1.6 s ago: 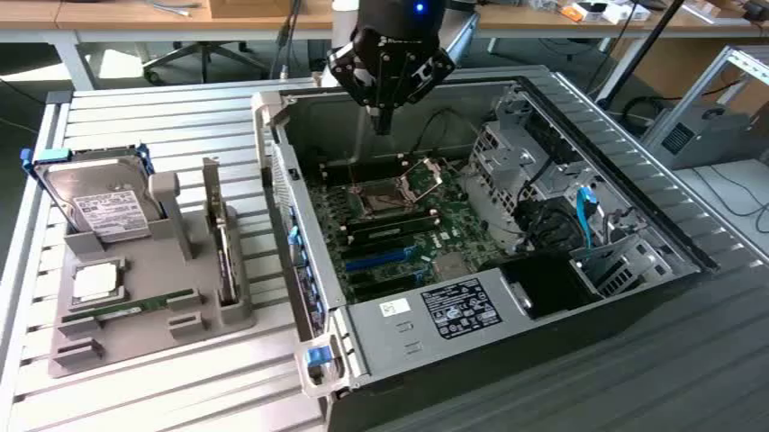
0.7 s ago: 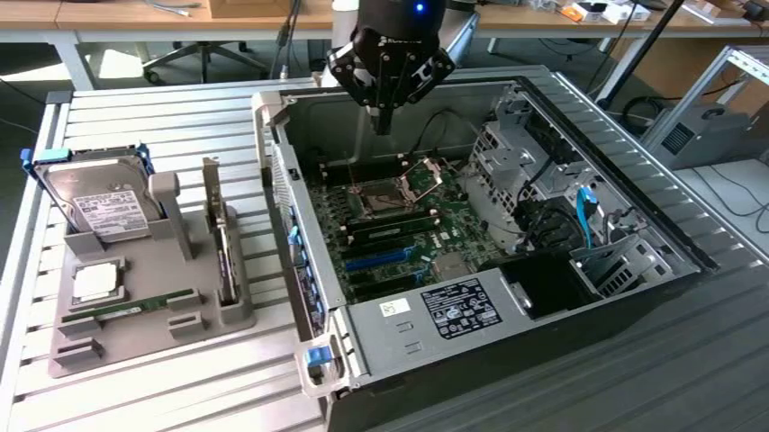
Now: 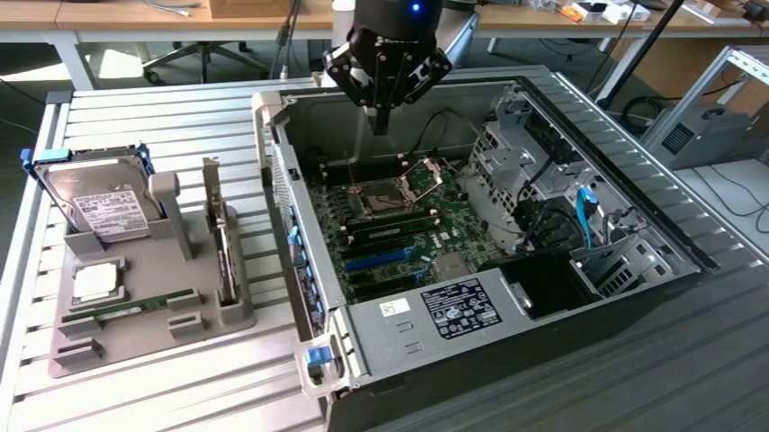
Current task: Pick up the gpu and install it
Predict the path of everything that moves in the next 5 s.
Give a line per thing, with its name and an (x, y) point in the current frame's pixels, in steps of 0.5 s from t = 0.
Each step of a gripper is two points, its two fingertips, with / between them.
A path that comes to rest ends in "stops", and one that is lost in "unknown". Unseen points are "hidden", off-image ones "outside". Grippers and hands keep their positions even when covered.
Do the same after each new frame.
black two-finger gripper: (376, 133)/(382, 133) (365, 135)/(372, 135) (352, 136)/(360, 136) (338, 138)/(345, 138) (324, 140)/(331, 140) (308, 142)/(315, 142) (291, 144)/(299, 144) (275, 146)/(282, 146) (258, 148)/(265, 148) (242, 150)/(249, 150) (226, 151)/(235, 151)

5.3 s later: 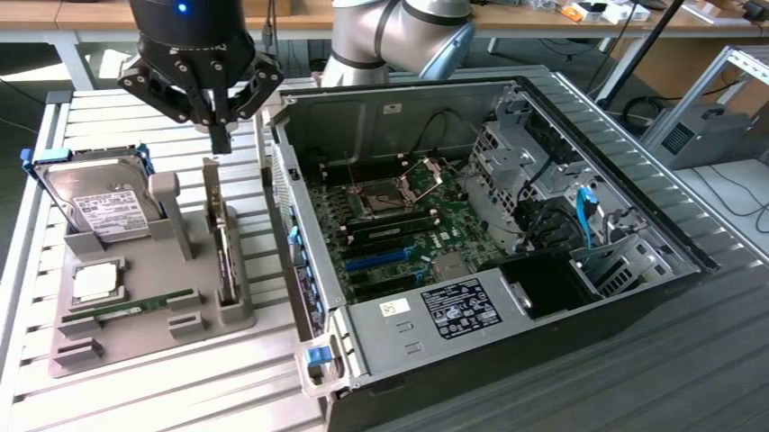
black two-finger gripper: (217, 152)/(226, 152) (217, 154)/(225, 154) (216, 155)/(225, 155) (216, 156)/(224, 156) (215, 157)/(224, 157) (212, 159)/(221, 159) (208, 161)/(217, 161) (205, 164)/(213, 164) (202, 166)/(210, 166) stops

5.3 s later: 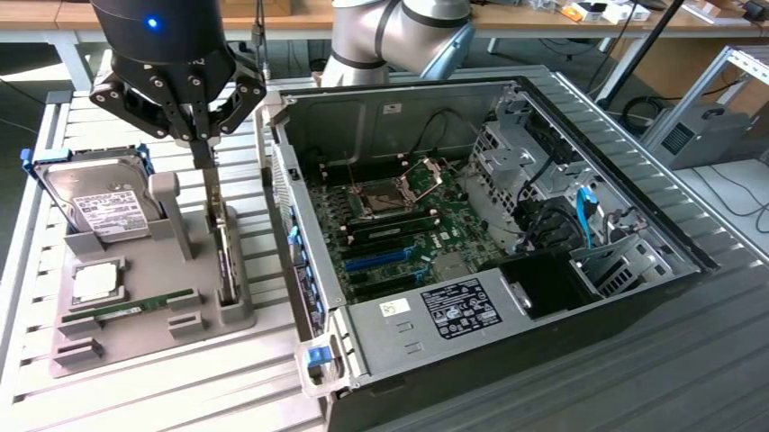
black two-finger gripper: (199, 168)/(208, 167) (193, 168)/(216, 166) (189, 168)/(221, 166) (189, 168)/(221, 166) (189, 168)/(221, 166) (189, 173)/(222, 169) (190, 178)/(223, 174) (191, 184)/(223, 180) (192, 190)/(224, 186) (194, 196)/(225, 192) (195, 202)/(226, 198)

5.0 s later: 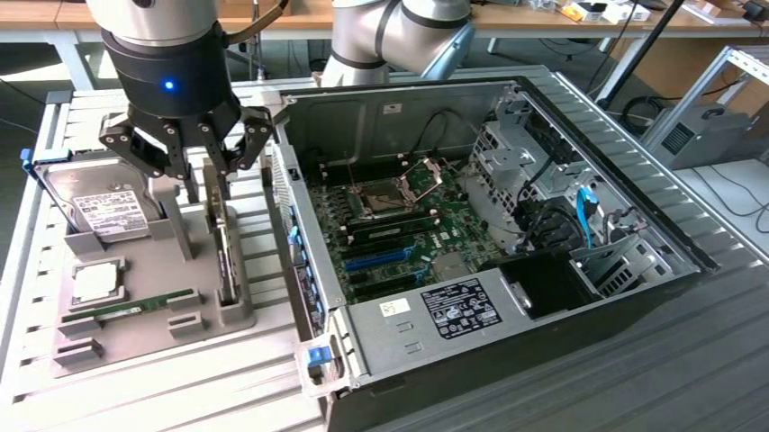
black two-finger gripper: (195, 202)/(226, 198) (195, 202)/(226, 198) (195, 202)/(226, 198) (192, 204)/(223, 200) (193, 209)/(224, 204) (195, 214)/(225, 209) (196, 218)/(226, 213) (197, 220)/(227, 215) (198, 223)/(227, 218) stops

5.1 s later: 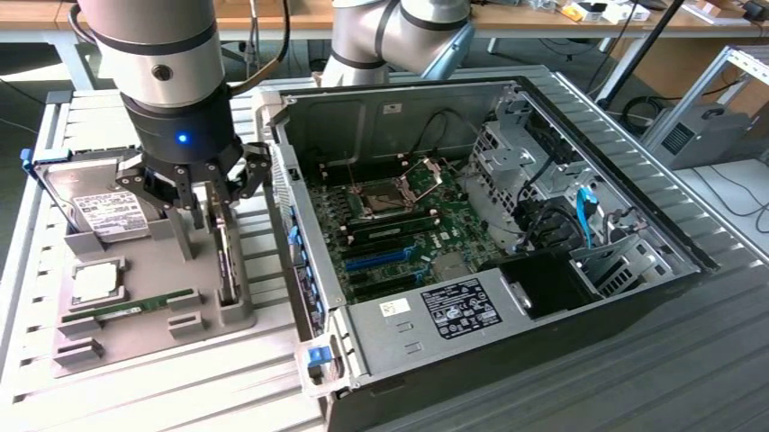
black two-finger gripper: (199, 228)/(228, 223) (197, 228)/(230, 223) (196, 230)/(232, 225) (198, 234)/(233, 229) (199, 238)/(234, 233) (200, 243)/(236, 239) (201, 248)/(236, 243) (203, 252)/(237, 247) (204, 256)/(238, 250) stops

